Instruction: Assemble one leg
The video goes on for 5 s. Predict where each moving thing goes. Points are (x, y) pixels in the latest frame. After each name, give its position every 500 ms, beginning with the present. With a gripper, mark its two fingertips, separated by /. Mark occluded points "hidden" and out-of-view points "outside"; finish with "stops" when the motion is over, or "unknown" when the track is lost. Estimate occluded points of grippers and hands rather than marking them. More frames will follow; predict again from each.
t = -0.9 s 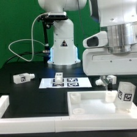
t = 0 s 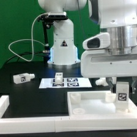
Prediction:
gripper: (117, 93)/(129, 93) (119, 93)/(127, 95) (117, 92)/(127, 96) (112, 92)/outside (107, 95)/(133, 92) (115, 94)/(126, 94) (118, 93)/(124, 96) (117, 92)/(127, 97) (113, 92)/(136, 95) (111, 96)/(133, 94) (116, 95)/(128, 96)

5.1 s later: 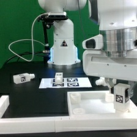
gripper: (116, 94)/(127, 96) (120, 94)/(123, 97) (116, 91)/(134, 96) (111, 94)/outside (117, 95)/(132, 95) (119, 94)/(128, 97) (122, 93)/(126, 98) (115, 93)/(136, 98) (111, 96)/outside (117, 96)/(131, 97) (120, 95)/(128, 98)

